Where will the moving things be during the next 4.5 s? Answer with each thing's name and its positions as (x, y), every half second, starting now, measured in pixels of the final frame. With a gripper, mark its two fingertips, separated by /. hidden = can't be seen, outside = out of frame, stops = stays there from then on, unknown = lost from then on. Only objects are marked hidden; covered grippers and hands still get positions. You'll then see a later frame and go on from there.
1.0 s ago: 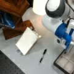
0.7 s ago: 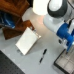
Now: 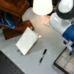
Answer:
gripper: outside outside outside outside outside outside (71, 34)/outside (57, 28)/(69, 32) (48, 28)/(59, 33) (45, 28)/(55, 34)

